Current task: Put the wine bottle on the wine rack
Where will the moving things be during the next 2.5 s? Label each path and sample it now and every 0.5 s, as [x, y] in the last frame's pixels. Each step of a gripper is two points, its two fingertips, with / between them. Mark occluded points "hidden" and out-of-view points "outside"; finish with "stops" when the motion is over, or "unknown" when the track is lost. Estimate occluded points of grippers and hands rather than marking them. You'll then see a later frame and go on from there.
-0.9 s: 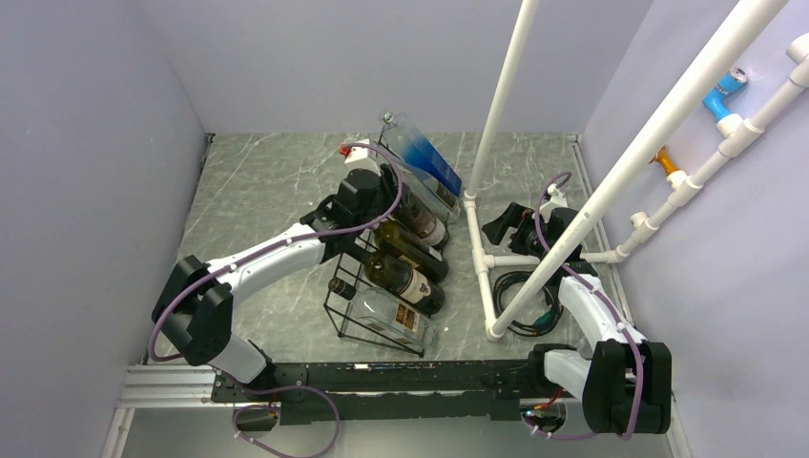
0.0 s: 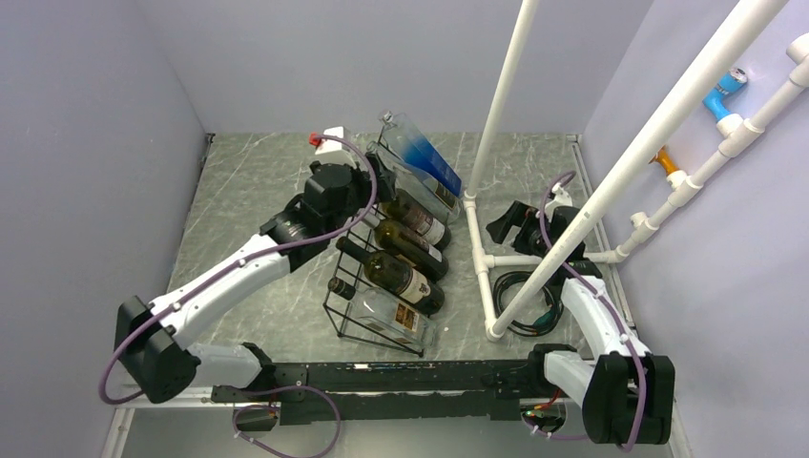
white PVC pipe frame: [626, 170] [626, 170] [626, 170] [636, 176] [643, 183] [643, 182]
robot's left gripper: [357, 179]/[393, 175] [314, 152]/[356, 149] [243, 146]/[284, 143] [184, 155]/[217, 156] [176, 154]/[208, 156] [175, 153]/[208, 154]
robot's right gripper: [489, 225]/[517, 235] [509, 201]/[541, 212] [547, 178]/[587, 191] [597, 189]/[644, 204] [625, 198]/[672, 219] [640, 214]/[687, 238]

